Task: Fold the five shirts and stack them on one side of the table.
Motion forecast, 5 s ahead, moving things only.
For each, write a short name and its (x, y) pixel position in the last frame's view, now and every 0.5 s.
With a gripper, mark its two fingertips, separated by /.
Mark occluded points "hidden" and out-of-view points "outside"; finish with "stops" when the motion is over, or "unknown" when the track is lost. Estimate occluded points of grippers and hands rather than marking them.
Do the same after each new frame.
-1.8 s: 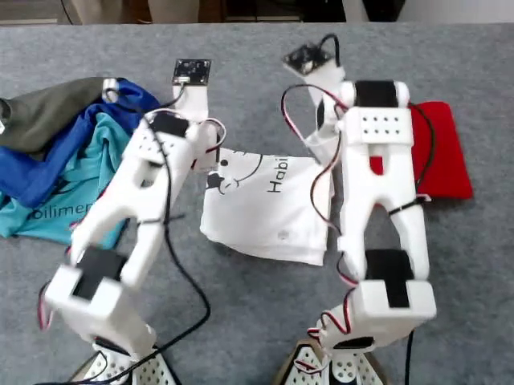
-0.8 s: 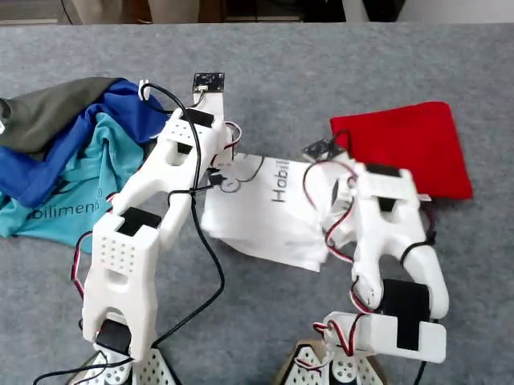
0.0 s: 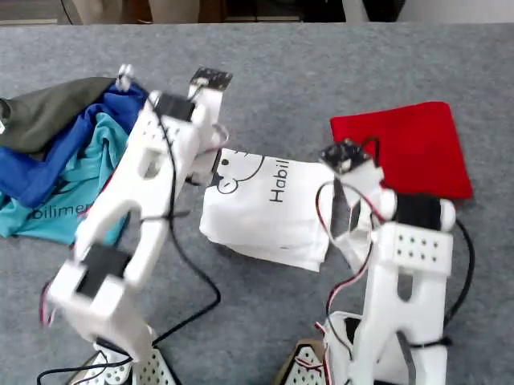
white printed shirt: (268, 208) (268, 208) (268, 208) (300, 179) (331, 151) (359, 136) (380, 143) (401, 149) (410, 152) stops
olive green shirt: (47, 115) (47, 115) (47, 115) (47, 115) (47, 115) (47, 115) (47, 115) (47, 115) (47, 114) (47, 113) (87, 126)
left gripper: (193, 181)/(212, 178) (165, 257)/(177, 257) (165, 257)/(177, 257) (165, 257)/(177, 257) (165, 257)/(177, 257) (160, 253)/(173, 253) (149, 244)/(162, 243) (138, 235)/(152, 233) (79, 189)/(97, 185) (51, 141)/(62, 138) (114, 136)/(121, 134)
right gripper: (337, 237)/(353, 229) (323, 245)/(339, 241) (281, 218)/(302, 210) (311, 186)/(327, 181) (340, 154)/(351, 151) (371, 134)/(379, 133) (402, 132)/(412, 132) (434, 131)/(445, 132) (442, 130)/(455, 131) (430, 129)/(448, 129) (431, 124)/(451, 124)

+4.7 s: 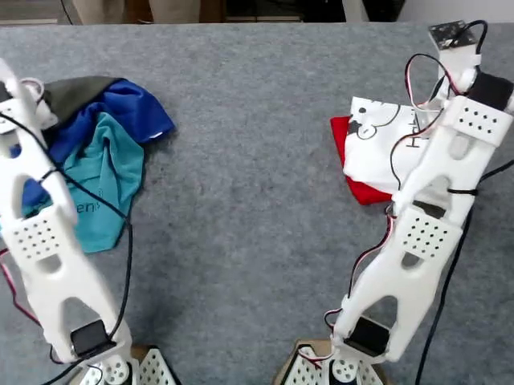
olive green shirt: (47, 113) (114, 134) (181, 156) (205, 192) (199, 189) (202, 189) (206, 166) (318, 156) (299, 173) (294, 176) (294, 176)
royal blue shirt: (79, 143) (75, 159) (72, 175) (80, 175) (92, 174) (96, 173) (85, 164) (92, 149) (77, 138) (77, 144) (77, 150)
turquoise shirt: (79, 191) (74, 199) (69, 207) (69, 207) (69, 207) (69, 207) (69, 207) (67, 201) (69, 199) (72, 201) (72, 202)
left gripper: (40, 122)/(48, 119) (163, 146)/(170, 144) (286, 170)/(292, 170) (263, 178)/(292, 167) (67, 151)/(96, 133) (87, 178)/(108, 170) (39, 140)/(43, 135) outside outside (80, 148)/(105, 140) (92, 170)/(108, 167)
right gripper: (426, 128)/(445, 128) (434, 120)/(455, 120) (443, 112)/(464, 112) (393, 120)/(413, 116) (244, 165)/(262, 149) (234, 196)/(249, 183) (284, 151)/(291, 148) (358, 122)/(365, 117) (300, 141)/(307, 136) (289, 143)/(296, 138) (289, 141)/(296, 136)

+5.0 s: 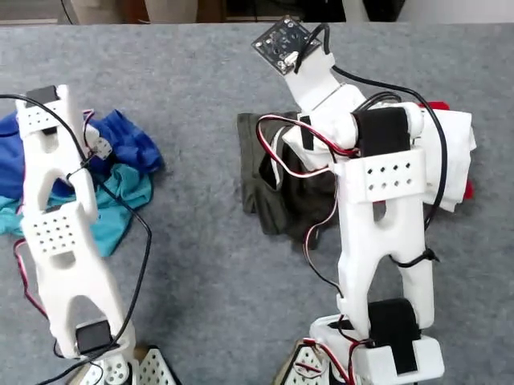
olive green shirt: (294, 176) (294, 176) (294, 176) (192, 190) (90, 204) (150, 212) (192, 215) stops
royal blue shirt: (77, 150) (80, 124) (67, 114) (67, 114) (67, 114) (71, 114) stops
turquoise shirt: (72, 202) (45, 160) (34, 151) (38, 151) (43, 151) (47, 150) stops
left gripper: (92, 170)/(108, 167) (26, 106)/(32, 103) (0, 90)/(5, 87) outside outside outside outside outside outside outside outside
right gripper: (289, 141)/(296, 136) (289, 141)/(296, 136) (289, 141)/(296, 136) (211, 138)/(217, 133) (133, 135)/(139, 129) (247, 152)/(253, 148) (288, 191)/(295, 182) (247, 242)/(255, 225) (199, 305)/(206, 284) (189, 308)/(194, 297) (198, 255)/(203, 248)

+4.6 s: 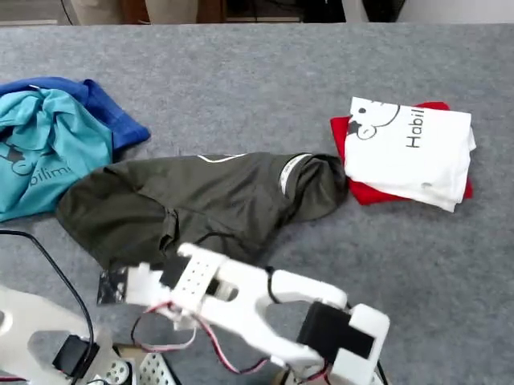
olive green shirt: (193, 215) (190, 215) (190, 209) (210, 199) (220, 203) (220, 205) (220, 205) (220, 205) (220, 205) (214, 197) (212, 159)
left gripper: outside outside outside (27, 160)/(42, 152) (77, 173)/(94, 167) (113, 178)/(131, 173) (120, 180)/(138, 174) (129, 188)/(145, 182) (133, 186)/(145, 183) (119, 152)/(124, 151) (62, 88)/(67, 87)
right gripper: (188, 306)/(193, 298) (200, 242)/(206, 236) (225, 159)/(232, 154) (296, 98)/(302, 95) (332, 123)/(339, 120) (337, 139)/(344, 136) (336, 140)/(342, 136) (336, 140)/(342, 136) (336, 140)/(342, 136) (334, 136)/(340, 133) (331, 130)/(337, 127)

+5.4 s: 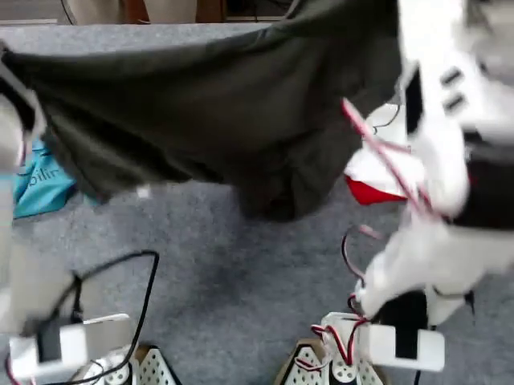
olive green shirt: (225, 109) (305, 209) (262, 233) (222, 162) (218, 156) (240, 184) (252, 205) (257, 213) (257, 219) (257, 222) (257, 223)
left gripper: (2, 56)/(8, 55) outside (16, 201)/(26, 201) (64, 104)/(71, 104) (74, 80)/(80, 77) (134, 150)/(142, 149) (158, 224)/(166, 224) (142, 254)/(149, 254) (135, 266)/(142, 266) (128, 277)/(137, 277) (122, 268)/(142, 265)
right gripper: outside outside (474, 16)/(496, 19) (312, 8)/(320, 5) (308, 19)/(316, 16) (326, 66)/(333, 61) (341, 125)/(348, 120) (359, 194)/(365, 189) (362, 256)/(369, 251) (367, 276)/(373, 270) (373, 271)/(387, 258)

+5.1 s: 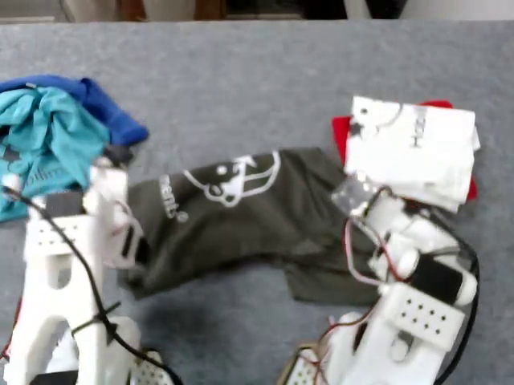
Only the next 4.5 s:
left gripper: (120, 265)/(143, 261) (126, 234)/(142, 232) (128, 221)/(141, 220) (128, 221)/(141, 220) (128, 219)/(140, 217) (126, 218)/(135, 215) (119, 229)/(129, 227) (119, 253)/(132, 250) (127, 274)/(140, 271) (127, 274)/(140, 271)
right gripper: (374, 269)/(390, 255) (332, 256)/(349, 245) (327, 276)/(342, 267) (342, 271)/(354, 261) (326, 216)/(337, 206) (312, 161)/(322, 155) (328, 161)/(337, 154) (328, 208)/(339, 199) (315, 265)/(323, 257) (320, 252)/(329, 242)

